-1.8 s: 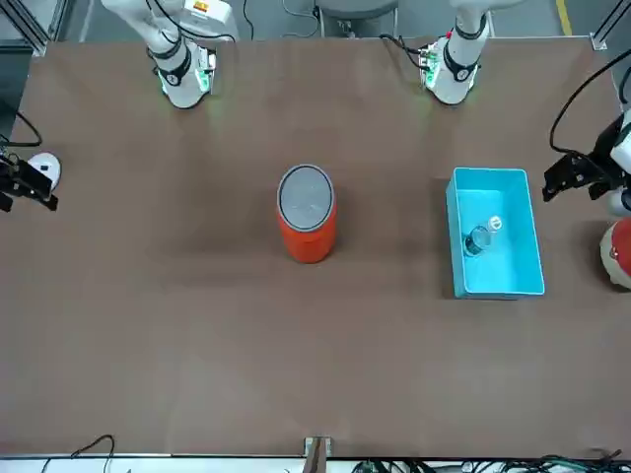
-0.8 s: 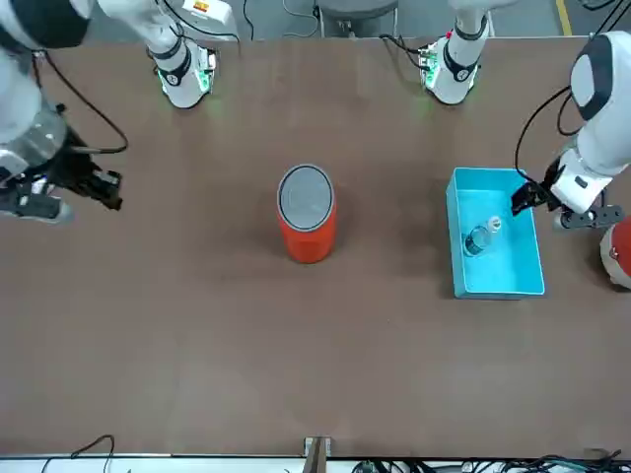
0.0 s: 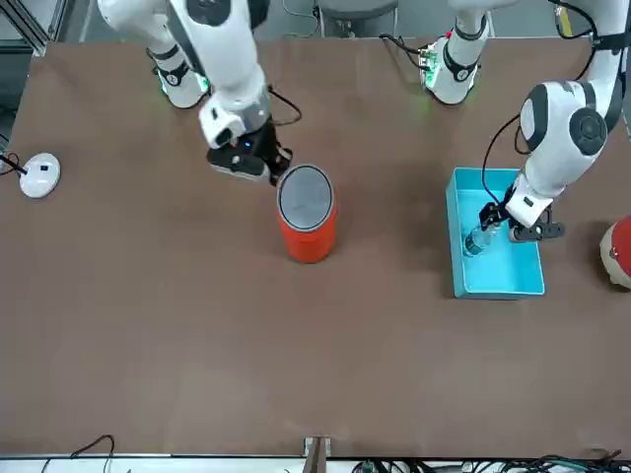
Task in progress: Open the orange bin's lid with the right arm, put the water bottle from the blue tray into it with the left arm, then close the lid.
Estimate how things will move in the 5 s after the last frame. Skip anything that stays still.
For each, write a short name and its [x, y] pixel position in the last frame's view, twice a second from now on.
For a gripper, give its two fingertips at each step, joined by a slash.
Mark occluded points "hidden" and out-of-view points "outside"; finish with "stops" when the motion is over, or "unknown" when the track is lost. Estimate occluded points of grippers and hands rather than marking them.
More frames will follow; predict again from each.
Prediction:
clear water bottle: [482, 236] [482, 236] [482, 237] [488, 239] [494, 236] [495, 223] [477, 212] [429, 194] [373, 180] [331, 177] [320, 183]
left gripper: [273, 184]/[279, 179] [301, 197]/[307, 193] [310, 205]/[315, 202] [317, 208]/[322, 205] [321, 209]/[326, 206] [318, 206]/[323, 203] [300, 197]/[306, 193] [263, 200]/[269, 195] [228, 206]/[234, 201] [224, 207]/[230, 201] [223, 207]/[229, 201]
right gripper: [481, 219]/[485, 230] [481, 222]/[486, 233] [486, 227]/[491, 234] [493, 228]/[498, 235] [499, 226]/[503, 233] [501, 212]/[506, 220] [482, 199]/[487, 207] [433, 181]/[439, 186] [376, 166]/[383, 171] [332, 164]/[339, 168] [320, 171]/[327, 175]

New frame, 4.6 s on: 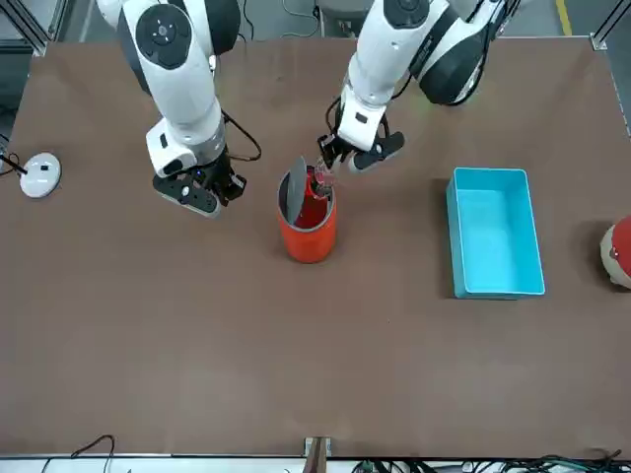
grey bin lid: [296, 190] [296, 190] [295, 191] [295, 191] [294, 192] [294, 193] [298, 195] [304, 197] stops
clear water bottle: [323, 176] [319, 184] [307, 228] [307, 228] [307, 228] [307, 228] [307, 228] hidden hidden hidden hidden
left gripper: [224, 207]/[230, 201] [223, 207]/[229, 201] [223, 207]/[229, 201] [242, 197]/[248, 191] [264, 193]/[270, 188] [287, 193]/[293, 189] [299, 194]/[305, 191] [305, 195]/[311, 193] stops
right gripper: [324, 164]/[331, 168] [319, 172]/[326, 176] [314, 174]/[324, 180] [362, 202]/[370, 211] [418, 211]/[424, 222] [479, 208]/[483, 218] [516, 204]/[520, 216] [532, 201]/[536, 213] [528, 197]/[531, 208] [525, 190]/[527, 202] [527, 190]/[530, 202]

